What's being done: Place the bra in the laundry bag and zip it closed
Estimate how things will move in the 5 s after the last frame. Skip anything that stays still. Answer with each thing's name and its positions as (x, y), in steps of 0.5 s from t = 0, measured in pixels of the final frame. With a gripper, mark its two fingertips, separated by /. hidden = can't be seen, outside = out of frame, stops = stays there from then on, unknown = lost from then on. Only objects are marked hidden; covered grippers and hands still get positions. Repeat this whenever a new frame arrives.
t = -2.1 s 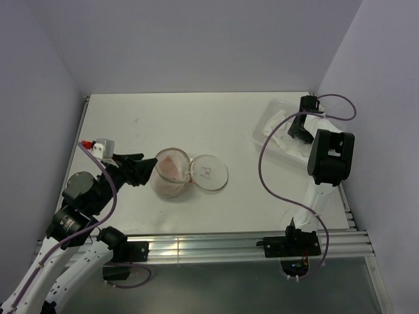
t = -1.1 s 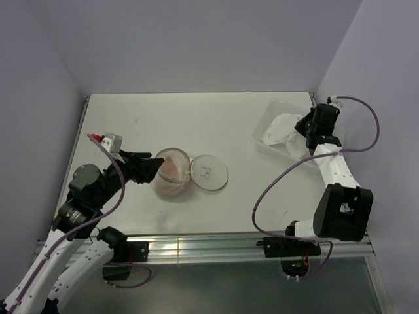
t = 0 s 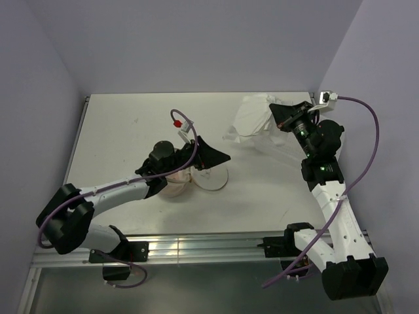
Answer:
white bra: (257, 120) (249, 124) (242, 124) (239, 122) (241, 127) (235, 156) (242, 158) (242, 157) (236, 147) (232, 147) (228, 149)
robot's left gripper: (222, 157)/(230, 156) (234, 147)/(239, 145) (234, 138)/(235, 138) (231, 122)/(231, 122) (222, 125)/(222, 125) (215, 131)/(215, 131) (218, 136)/(218, 136) (216, 139)/(223, 145) (203, 157)/(219, 171) (222, 157)/(225, 160) (216, 145)/(216, 145)
robot's right gripper: (272, 104)/(272, 104) (260, 111)/(260, 111) (254, 120)/(254, 120) (246, 137)/(259, 135) (245, 153)/(257, 139) (241, 138)/(251, 123) (236, 137)/(243, 126) (235, 125)/(235, 125) (240, 112)/(240, 112) (242, 110)/(242, 110) (244, 136)/(244, 136)

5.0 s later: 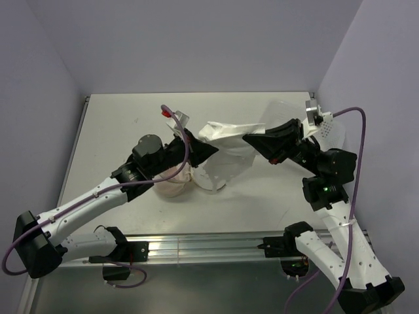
white bra: (228, 149) (216, 149) (204, 153) (205, 164) (203, 163) (202, 164) (200, 170) (201, 170) (203, 170) (208, 175) (207, 172)
robot's left gripper: (217, 147)/(217, 147) (208, 130)/(208, 130) (201, 127)/(201, 127) (195, 135)/(195, 135) (197, 138)/(197, 138) (187, 141)/(196, 146) (167, 143)/(183, 154) (182, 147)/(195, 161) (200, 158)/(200, 158) (200, 158)/(200, 158) (198, 153)/(198, 153)
robot's right gripper: (244, 134)/(244, 134) (240, 174)/(242, 161) (239, 164)/(248, 150) (226, 153)/(235, 138) (222, 157)/(226, 140) (222, 148)/(222, 148) (221, 149)/(221, 149) (221, 153)/(221, 153) (221, 157)/(221, 153) (224, 158)/(225, 134) (203, 173)/(204, 152)

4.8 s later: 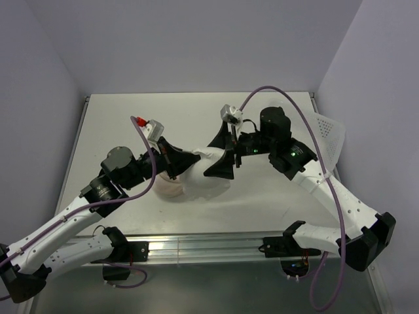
white bra: (207, 173) (206, 170) (191, 145) (181, 140) (177, 151) (176, 164) (178, 177) (179, 176) (176, 175) (180, 175) (181, 174)
round mesh laundry bag: (189, 173) (189, 173) (189, 173) (189, 173) (189, 173) (189, 177) (191, 186) (190, 183) (188, 177) (192, 180) (193, 181)
robot's left gripper: (199, 155)/(199, 155) (192, 149)/(195, 151) (145, 154)/(159, 149) (152, 163)/(161, 160) (157, 161)/(157, 161) (157, 159)/(157, 159) (162, 157)/(162, 157) (169, 162)/(169, 162) (172, 164)/(172, 164) (169, 161)/(169, 161) (167, 160)/(167, 160)
robot's right gripper: (204, 172)/(204, 151) (201, 158)/(201, 158) (194, 130)/(194, 130) (185, 127)/(185, 127) (179, 137)/(179, 137) (177, 158)/(177, 158) (175, 176)/(175, 176) (173, 164)/(173, 164) (172, 165)/(172, 165) (169, 163)/(187, 163) (189, 166)/(207, 166)

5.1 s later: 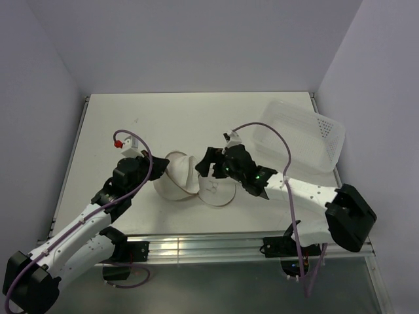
white bra: (181, 174) (181, 174) (181, 175) (187, 163) (194, 162) (199, 165) (200, 168) stops
round mesh laundry bag: (193, 181) (193, 181) (192, 181) (198, 167) (205, 162) (204, 165) (201, 167) stops
robot's left gripper: (167, 160)/(167, 160) (167, 160)/(167, 160) (168, 161)/(168, 161) (168, 156)/(168, 156) (171, 154)/(171, 154) (187, 164)/(187, 164) (186, 165)/(186, 165) (182, 166)/(182, 166) (181, 165)/(181, 165) (180, 165)/(180, 165) (180, 159)/(180, 159)
robot's right gripper: (197, 167)/(213, 166) (230, 186)/(239, 187) (231, 188)/(233, 188) (239, 157)/(239, 157) (247, 143)/(247, 143) (253, 151)/(253, 151) (177, 144)/(188, 140) (221, 153)/(234, 154) (216, 149)/(226, 153) (214, 151)/(218, 153) (221, 158)/(221, 158)

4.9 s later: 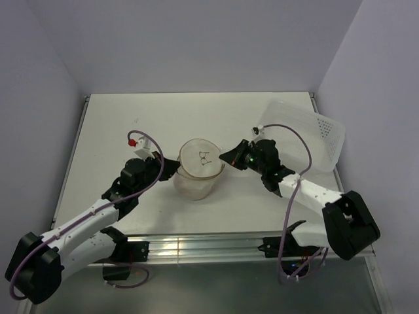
white bra: (198, 169) (200, 167) (202, 167) (203, 167) (204, 166) (204, 166) (204, 166) (206, 166) (208, 166) stops
round mesh laundry bag: (198, 169) (201, 165) (203, 166) (203, 166) (205, 166) (205, 165) (204, 165) (206, 164) (208, 164) stops
robot's left gripper: (179, 162)/(179, 162) (179, 148)/(190, 145) (173, 161)/(184, 158) (190, 174)/(200, 171) (196, 178)/(204, 174) (195, 180)/(204, 175) (197, 177)/(203, 174) (199, 172)/(199, 172) (203, 171)/(203, 171) (205, 173)/(205, 173) (206, 170)/(206, 170)
robot's right gripper: (220, 156)/(220, 156) (223, 162)/(223, 162) (226, 159)/(226, 159) (226, 159)/(226, 159) (225, 158)/(225, 158) (226, 157)/(226, 157) (223, 157)/(223, 157) (220, 160)/(229, 166) (224, 166)/(233, 171) (223, 169)/(227, 171) (223, 167)/(229, 170)

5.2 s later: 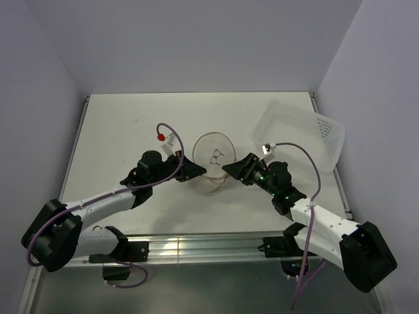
round mesh laundry bag: (212, 164) (213, 164) (214, 164) (214, 161) (213, 157) (214, 157) (215, 157) (215, 157) (214, 157) (209, 157) (206, 158)
robot's left gripper: (205, 170)/(205, 170) (205, 172)/(205, 172) (204, 172)/(206, 172) (192, 167)/(198, 167) (213, 178)/(219, 177) (218, 174)/(224, 172) (217, 171)/(222, 169) (218, 173)/(221, 172) (218, 173)/(218, 173) (201, 173)/(201, 173) (182, 170)/(182, 170)
robot's right gripper: (223, 166)/(230, 170) (225, 167)/(229, 170) (225, 167)/(225, 167) (225, 163)/(225, 163) (220, 158)/(220, 158) (220, 159)/(220, 159) (222, 159)/(222, 159) (221, 160)/(221, 160) (221, 161)/(221, 161) (217, 158)/(217, 158) (212, 151)/(212, 151)

